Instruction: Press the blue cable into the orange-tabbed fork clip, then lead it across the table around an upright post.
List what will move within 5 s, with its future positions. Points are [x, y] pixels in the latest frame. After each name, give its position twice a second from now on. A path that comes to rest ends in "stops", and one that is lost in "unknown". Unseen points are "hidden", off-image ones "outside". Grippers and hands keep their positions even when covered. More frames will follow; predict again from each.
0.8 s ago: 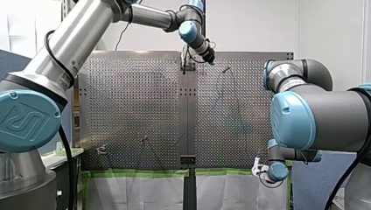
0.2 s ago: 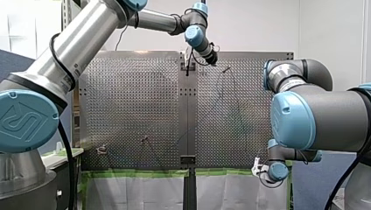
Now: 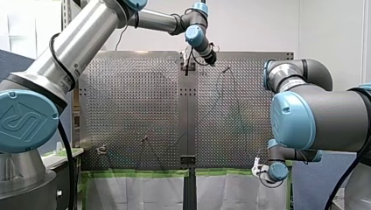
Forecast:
robot's left gripper: [214, 60] [214, 60] [212, 55] [208, 44] [204, 32] [196, 21] [188, 13] [187, 33] [187, 44] [189, 62] [187, 74]

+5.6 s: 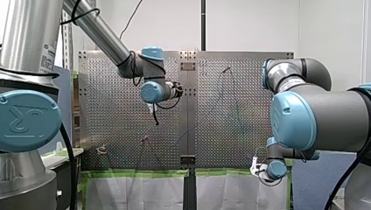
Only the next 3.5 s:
robot's left gripper: [179, 90] [170, 105] [165, 115] stops

